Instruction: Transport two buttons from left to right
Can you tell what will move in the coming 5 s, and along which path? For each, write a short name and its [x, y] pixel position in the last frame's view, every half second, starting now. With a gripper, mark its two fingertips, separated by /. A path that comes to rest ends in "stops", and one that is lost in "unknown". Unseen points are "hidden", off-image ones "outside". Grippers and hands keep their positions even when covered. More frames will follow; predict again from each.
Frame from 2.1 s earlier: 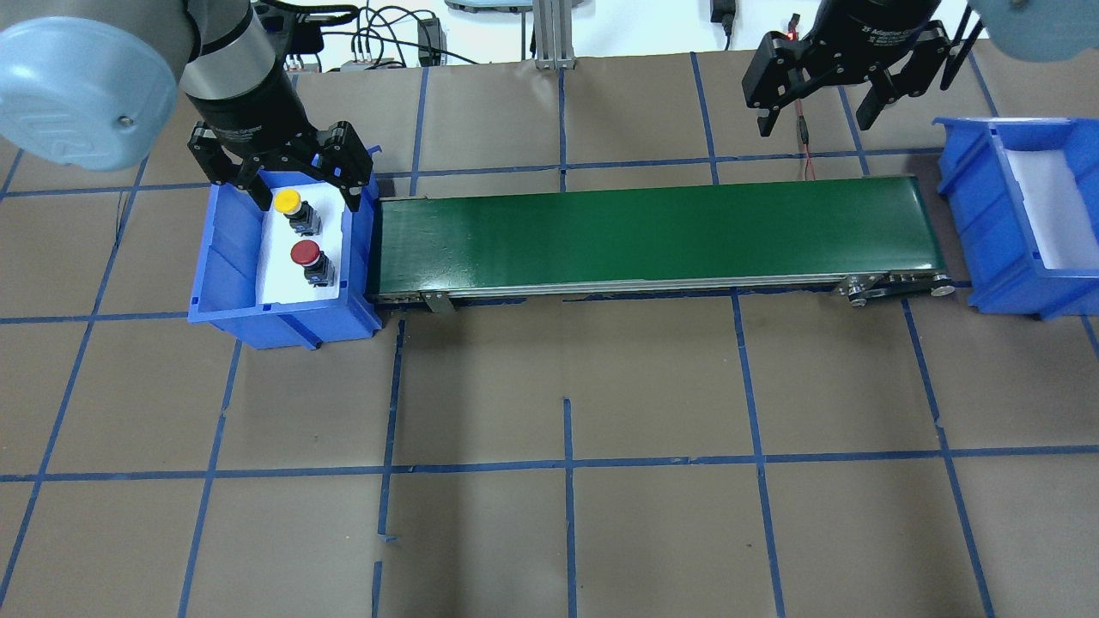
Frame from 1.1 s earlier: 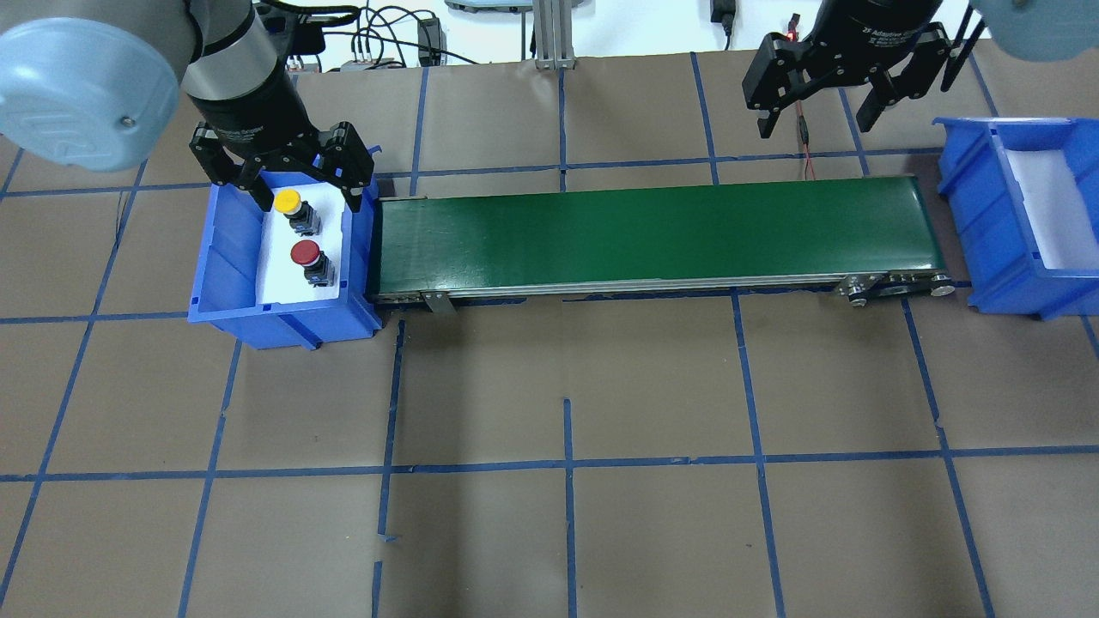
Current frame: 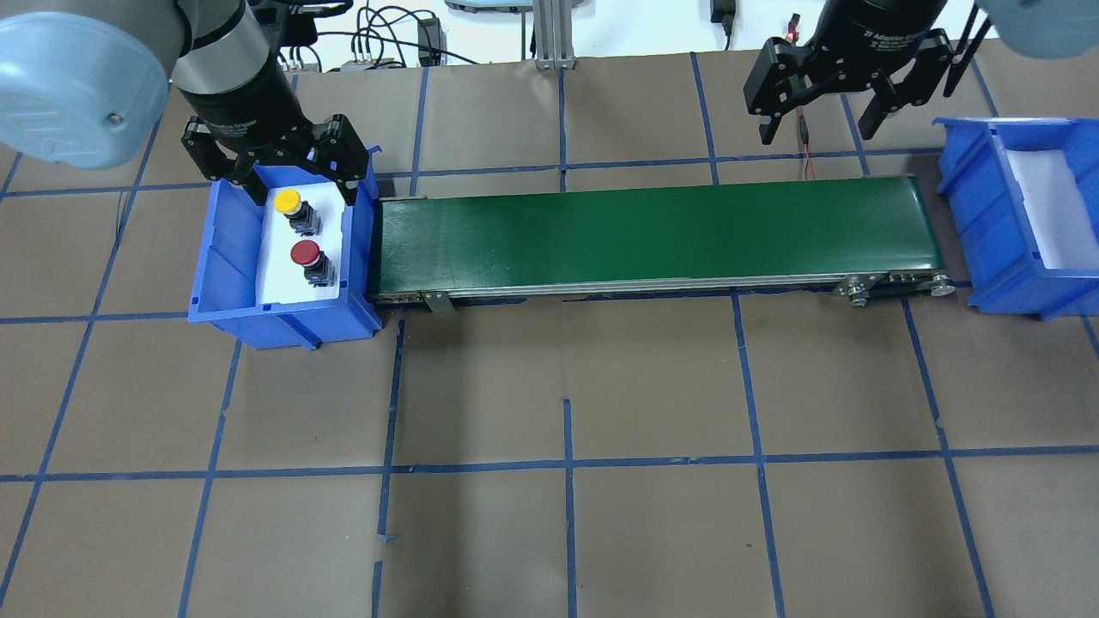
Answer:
yellow push button: [295, 211] [295, 211] [295, 211] [295, 211] [295, 211] [295, 211] [295, 209] [296, 197] [322, 159] [366, 171] [414, 197]
robot's left gripper: [268, 199]/[350, 198] [248, 220]/[333, 220] [236, 181]/[315, 181] [227, 149]/[294, 143] [263, 181]/[320, 176] [263, 206]/[317, 203] [284, 210]/[308, 208] [268, 185]/[292, 184] [303, 152]/[328, 154] [383, 170]/[405, 179] [416, 195]/[431, 209]

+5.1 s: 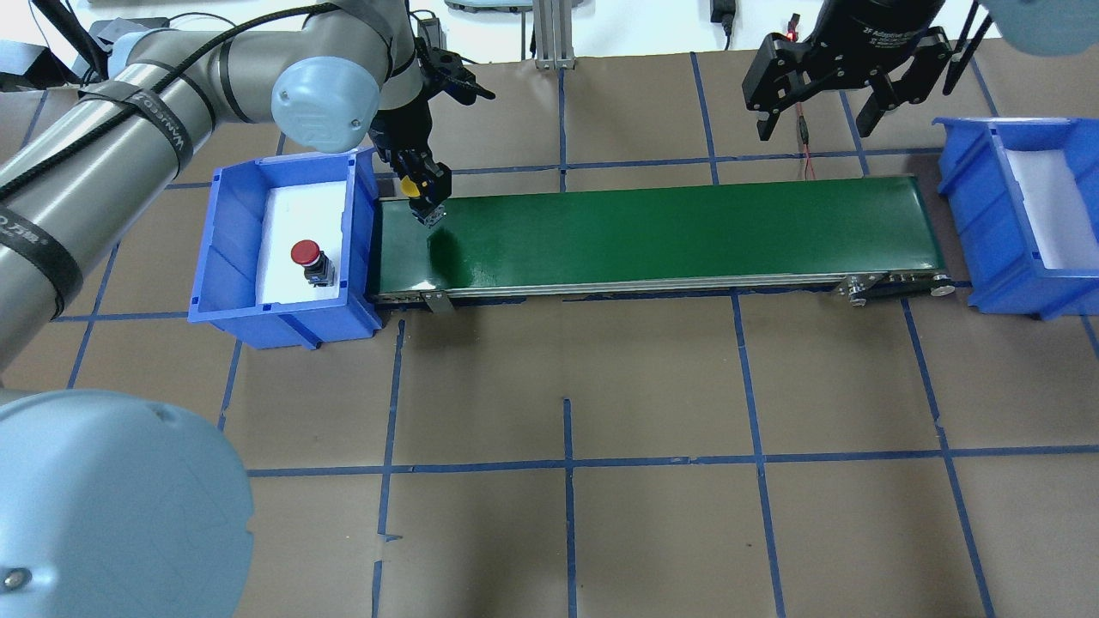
yellow push button: [421, 201] [441, 210] [453, 214] [466, 209] [476, 209] [486, 208] [496, 208] [505, 208] [516, 206] [525, 206] [534, 206]
robot's left gripper: [419, 197]/[433, 212] [437, 198]/[448, 215] [427, 173]/[453, 216] [373, 147]/[410, 192] [263, 140]/[318, 179] [217, 164]/[294, 187] [186, 196]/[264, 207] [222, 203]/[292, 208] [239, 215]/[306, 217] [254, 217]/[317, 216] [259, 230]/[321, 223]
robot's right gripper: [766, 135]/[856, 133] [767, 137]/[857, 135] [765, 135]/[855, 132] [768, 135]/[858, 132] [776, 134]/[865, 130] [785, 138]/[869, 120] [796, 182]/[853, 139] [794, 228]/[816, 173] [838, 235]/[831, 177] [895, 229]/[884, 170] [880, 231]/[865, 174]

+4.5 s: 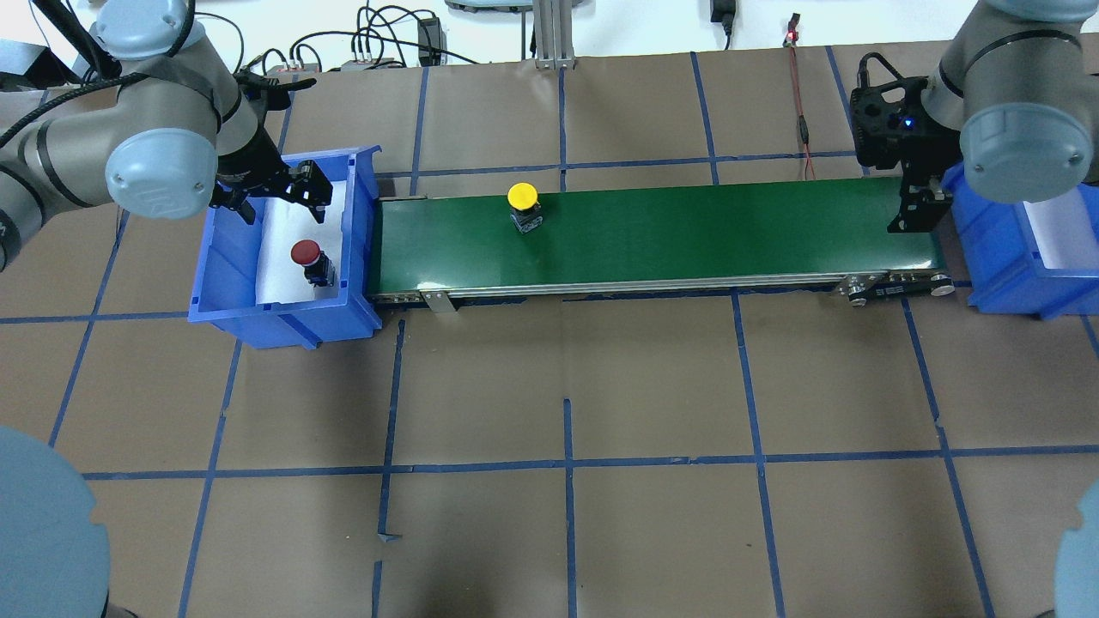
yellow push button: [525, 206] [534, 206] [544, 206] [553, 206] [562, 205] [573, 204] [583, 204] [591, 204] [600, 204] [611, 203] [618, 203]
red push button: [311, 263] [311, 263] [311, 263] [311, 263] [310, 263] [302, 254] [284, 225] [294, 195] [337, 181] [395, 183] [431, 197]
robot's left gripper: [254, 218]/[318, 216] [260, 231]/[322, 223] [269, 250]/[329, 242] [274, 261]/[329, 250] [292, 266]/[328, 256] [298, 258]/[322, 252] [275, 231]/[300, 225] [273, 192]/[300, 189] [333, 174]/[358, 178] [391, 176]/[413, 185] [433, 191]/[449, 205]
robot's right gripper: [895, 229]/[884, 170] [879, 231]/[864, 174] [880, 231]/[865, 174] [880, 231]/[868, 173] [885, 229]/[873, 171] [885, 227]/[873, 169] [880, 229]/[865, 172] [868, 231]/[852, 176] [862, 233]/[845, 178] stops

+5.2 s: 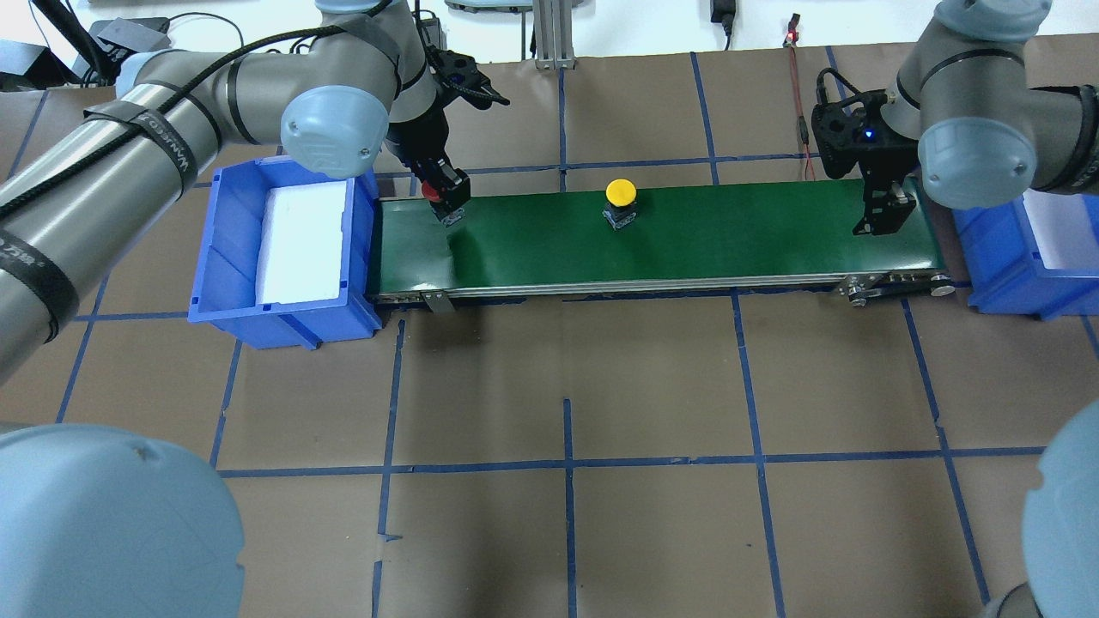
yellow push button: [620, 203] [636, 203] [645, 203] [654, 203] [664, 202] [675, 201] [685, 201] [696, 200] [707, 199] [717, 199] [728, 199]
red push button: [441, 203] [443, 214] [449, 218] [460, 216] [470, 216] [479, 215] [489, 215] [501, 215] [511, 215] [521, 214] [531, 213]
robot's left gripper: [440, 198]/[453, 214] [440, 204]/[449, 223] [435, 204]/[455, 237] [427, 185]/[459, 224] [369, 157]/[420, 195] [233, 170]/[310, 191] [224, 190]/[312, 193] [216, 198]/[306, 197] [222, 203]/[310, 198] [223, 203]/[311, 198] [219, 195]/[307, 190]

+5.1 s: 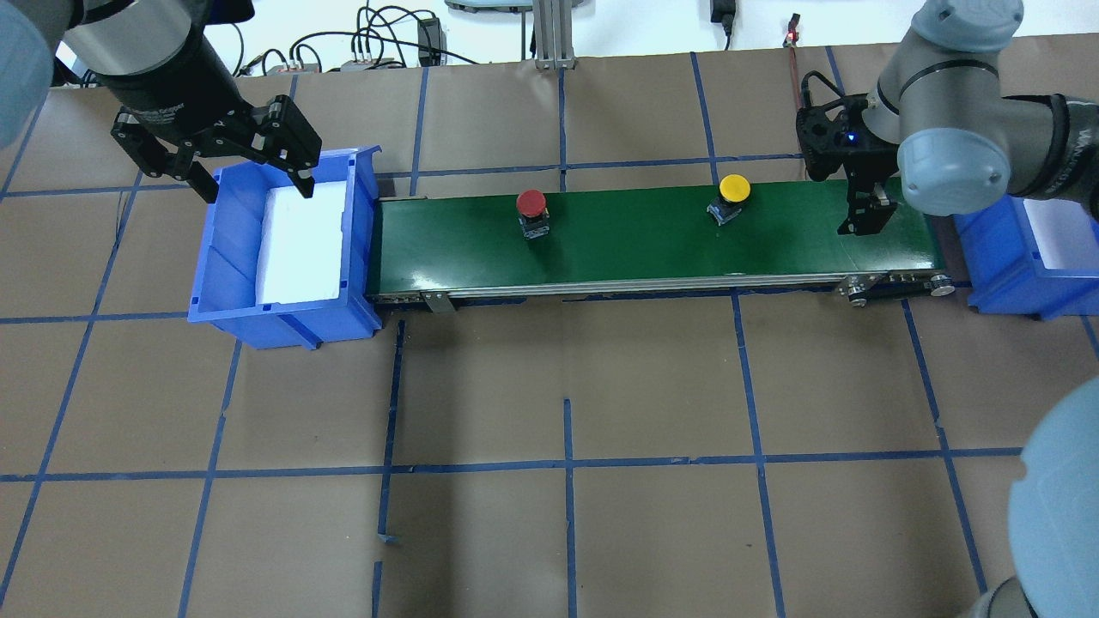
yellow push button: [730, 199] [740, 197] [750, 197] [759, 197] [769, 196] [779, 196] [791, 196] [796, 195] [809, 194] [815, 192] [847, 172]
red push button: [532, 213] [544, 213] [552, 213] [563, 212] [573, 211] [584, 211] [594, 211] [600, 211] [613, 209] [621, 209] [630, 209]
robot's right gripper: [844, 231]/[828, 175] [843, 231]/[828, 176] [839, 231]/[825, 176] [839, 229]/[825, 174] [838, 228]/[824, 173] [830, 228]/[815, 174] [825, 223]/[809, 169] [821, 220]/[806, 166] [818, 221]/[804, 171] [818, 205]/[811, 183] [845, 175]/[837, 153]

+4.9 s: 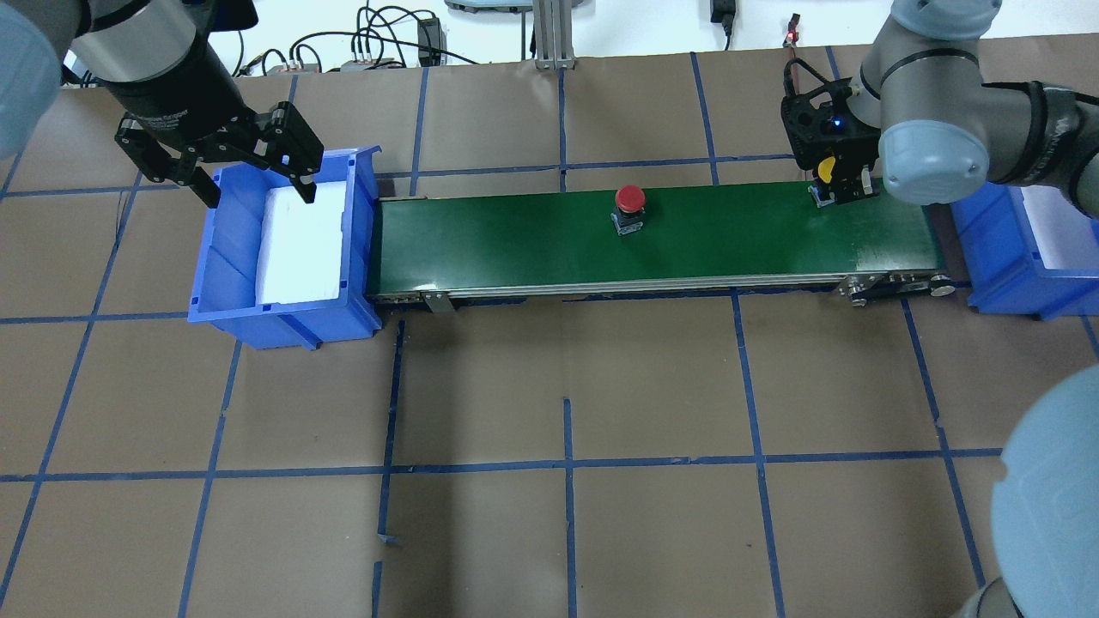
yellow push button: [826, 180] [978, 124] [1021, 148] [1053, 180] [1080, 208] stops
red push button: [629, 209] [641, 208] [651, 207] [661, 207] [671, 206] [680, 206] [690, 206] [701, 206] [710, 205] [722, 204] [732, 203]
robot's right gripper: [836, 184]/[829, 162] [979, 138]/[976, 115] [1077, 159]/[1074, 136] [1086, 211]/[1081, 190] [1079, 224]/[1074, 202] [1085, 233]/[1077, 191] [1097, 211]/[1085, 153] [1010, 185]/[992, 125] [917, 192]/[898, 133] [840, 204]/[823, 146] [825, 215]/[807, 159]

